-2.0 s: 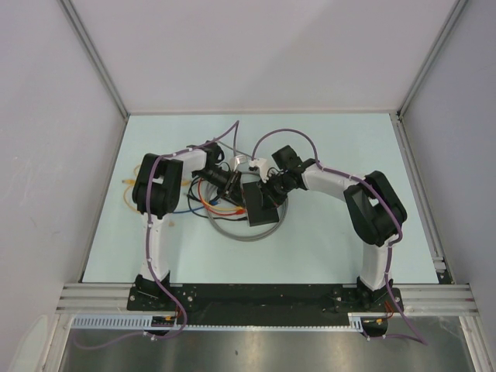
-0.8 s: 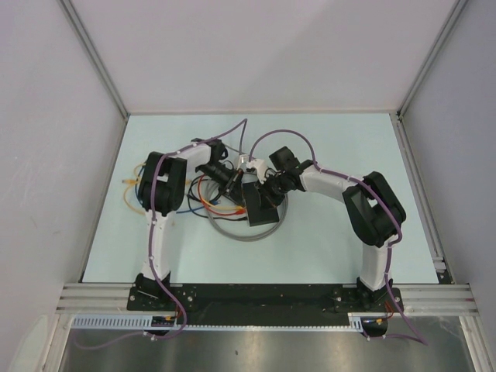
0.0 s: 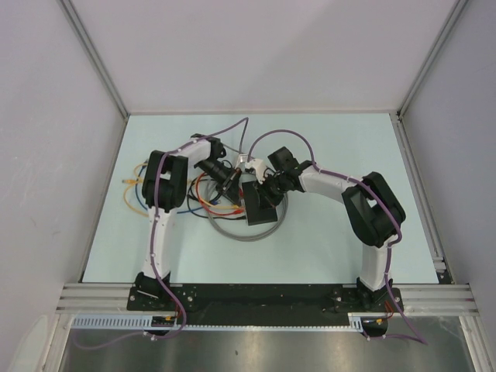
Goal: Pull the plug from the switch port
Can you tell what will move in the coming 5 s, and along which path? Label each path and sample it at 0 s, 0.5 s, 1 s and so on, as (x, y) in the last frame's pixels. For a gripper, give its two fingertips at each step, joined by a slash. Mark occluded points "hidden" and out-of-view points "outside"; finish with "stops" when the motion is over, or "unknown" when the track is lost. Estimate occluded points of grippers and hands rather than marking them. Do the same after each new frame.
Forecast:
yellow ethernet cable: (209, 193) (204, 189) (197, 182) (200, 181) (198, 182) (178, 177) (170, 176) stops
red ethernet cable: (219, 194) (218, 194) (217, 194) (216, 194) (216, 194) (216, 194) (216, 194) (216, 194) (216, 194) (216, 193) (175, 167)
robot's left gripper: (240, 205)/(240, 205) (231, 201)/(231, 201) (208, 180)/(217, 184) (181, 173)/(193, 174) (185, 171)/(185, 171) (140, 158)/(140, 158) (154, 153)/(167, 155) (222, 181)/(229, 187) (195, 159)/(208, 166) (199, 184)/(199, 184) (153, 150)/(153, 150)

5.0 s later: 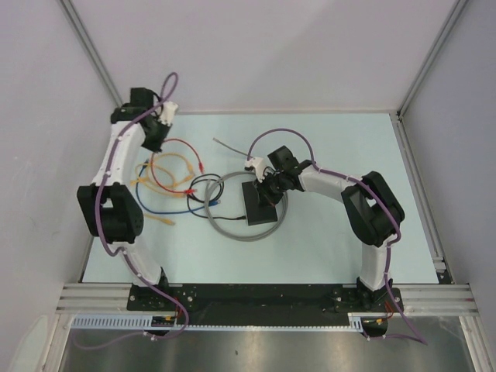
red ethernet cable: (176, 167) (154, 181) (150, 181) stops
robot's left gripper: (158, 152)/(158, 152) (151, 148)/(164, 154) (218, 186)/(225, 187) (239, 209)/(244, 210) (243, 214)/(246, 215) (244, 217)/(246, 217) (245, 217)/(248, 217) (247, 219)/(249, 219) (247, 220)/(248, 220) stops
robot's right gripper: (260, 206)/(260, 206) (260, 206)/(260, 206) (269, 206)/(269, 206) (270, 212)/(270, 212) stops

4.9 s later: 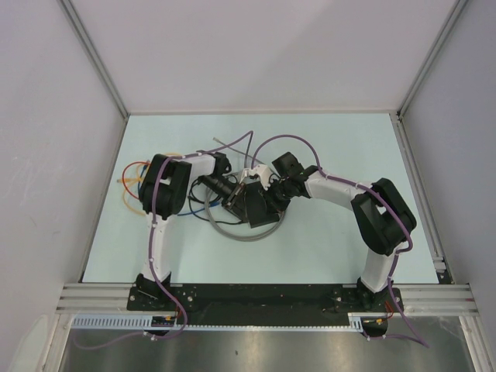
black ethernet cable: (212, 198) (210, 198) (209, 198) (208, 198) (208, 198) (187, 192) (175, 185) (170, 177) stops
robot's left gripper: (247, 221)/(247, 221) (244, 218)/(244, 218) (232, 211)/(236, 212) (194, 185)/(202, 187) (190, 186)/(193, 187) (172, 182)/(172, 182) (147, 161)/(147, 161) (143, 135)/(156, 150) (161, 133)/(180, 143) (186, 124)/(206, 132) (164, 68)/(191, 72)
robot's right gripper: (267, 213)/(267, 213) (267, 212)/(267, 212) (266, 212)/(266, 212) (266, 212)/(266, 212) (266, 212)/(266, 212) (266, 211)/(266, 211) (264, 210)/(264, 210) (266, 206)/(266, 206) (273, 190)/(276, 187) (292, 147)/(311, 140) (330, 76)/(357, 77)

